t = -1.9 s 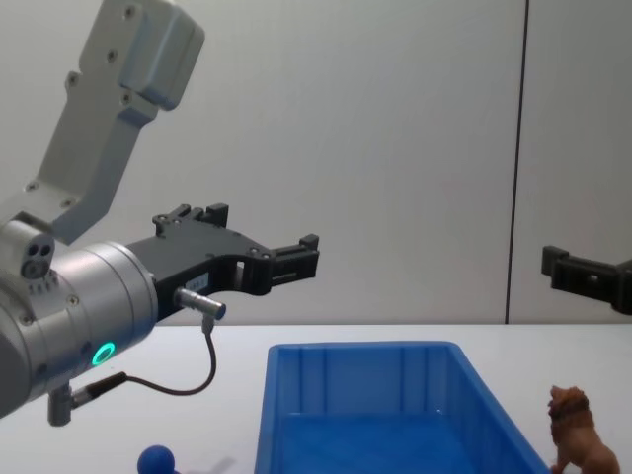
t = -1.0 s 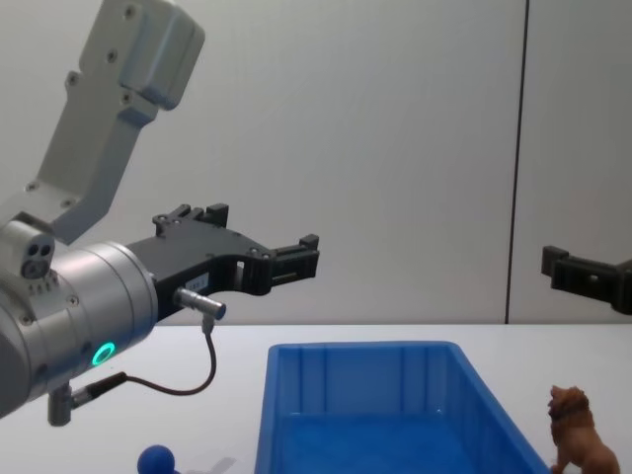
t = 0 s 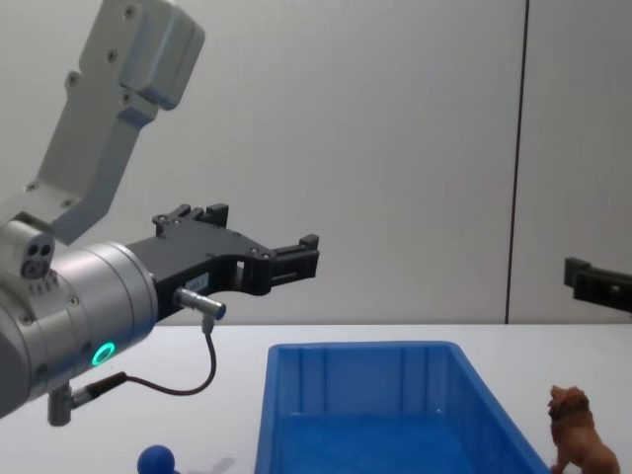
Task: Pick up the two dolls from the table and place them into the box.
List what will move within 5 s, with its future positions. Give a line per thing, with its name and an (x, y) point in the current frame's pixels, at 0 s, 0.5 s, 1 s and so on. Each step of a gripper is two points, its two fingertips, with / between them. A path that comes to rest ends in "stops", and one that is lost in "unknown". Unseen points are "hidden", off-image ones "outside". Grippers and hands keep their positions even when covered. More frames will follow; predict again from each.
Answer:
pink toy pig: hidden hidden hidden hidden hidden hidden (630, 367) (562, 348) (475, 324) (401, 448) (401, 448)
right gripper: (573, 273)/(630, 263) (610, 316)/(630, 304) outside outside outside outside outside outside (449, 332)/(481, 324) (365, 334)/(422, 318) (370, 340)/(447, 321)

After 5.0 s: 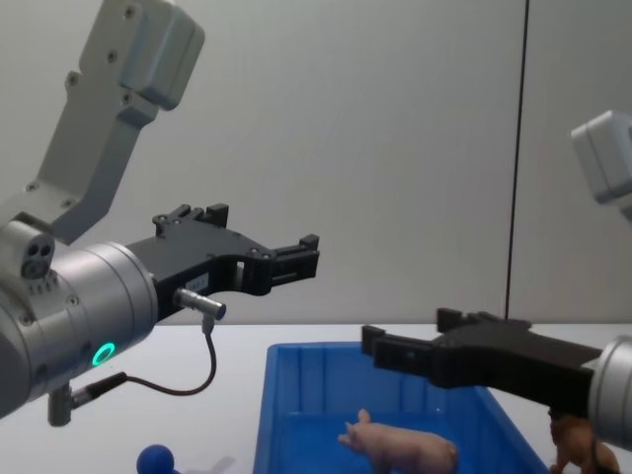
pink toy pig: (401, 448) (401, 448) (401, 448) (401, 448) (401, 448) (401, 448) (401, 448) (401, 448) (401, 448) (387, 452) (370, 456)
brown toy lion: (581, 439) (581, 439) (581, 439) (581, 439) (581, 439) (581, 439) (559, 406) (531, 365) (503, 323) (474, 364) (445, 425)
right gripper: (370, 340)/(447, 321) (445, 336)/(528, 319) (532, 346)/(622, 329) (571, 373)/(630, 355) (557, 413)/(630, 393) (544, 446)/(614, 433) (529, 421)/(588, 410) (513, 383)/(561, 370) (498, 344)/(534, 331) (470, 336)/(522, 320) (439, 334)/(515, 316)

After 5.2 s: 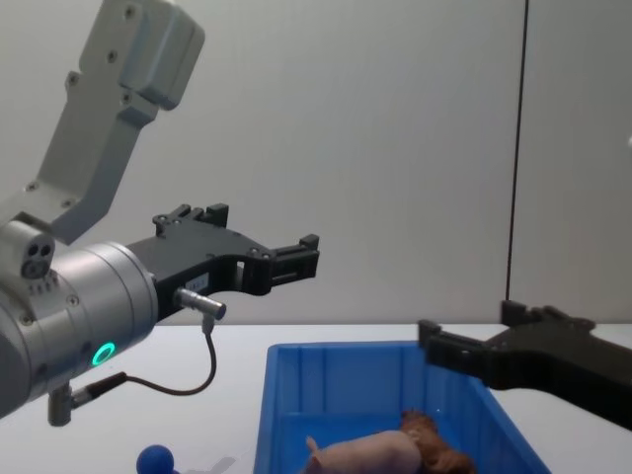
round blue toy: (157, 470) (157, 470) (157, 470) (157, 470) (157, 470) (157, 470) (157, 470) (157, 470) (155, 471) (153, 472) (155, 457)
left gripper: (219, 214)/(310, 248) (219, 214)/(310, 248) (216, 216)/(307, 250) (198, 234)/(288, 267) (163, 271)/(252, 302) (133, 310)/(220, 340) (124, 358)/(208, 388) (116, 398)/(198, 428) (122, 425)/(187, 448) (132, 450)/(175, 465) (136, 437)/(172, 449)
right gripper: (427, 334)/(512, 314) (508, 333)/(591, 317) (569, 338)/(630, 323) (589, 341)/(630, 326) (594, 341)/(630, 327) (599, 342)/(630, 327) stops

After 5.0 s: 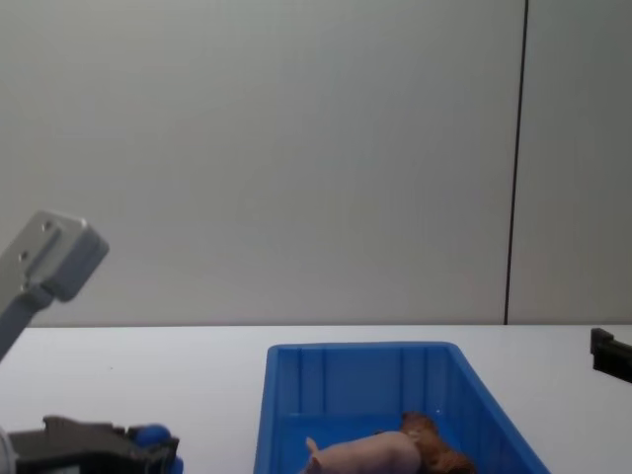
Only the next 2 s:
round blue toy: (155, 457) (182, 368) (239, 347) (306, 380) (359, 406)
left gripper: (136, 437)/(172, 449) (164, 346)/(196, 354) (211, 290)/(245, 301) (260, 262)/(304, 279) (300, 240)/(351, 262)

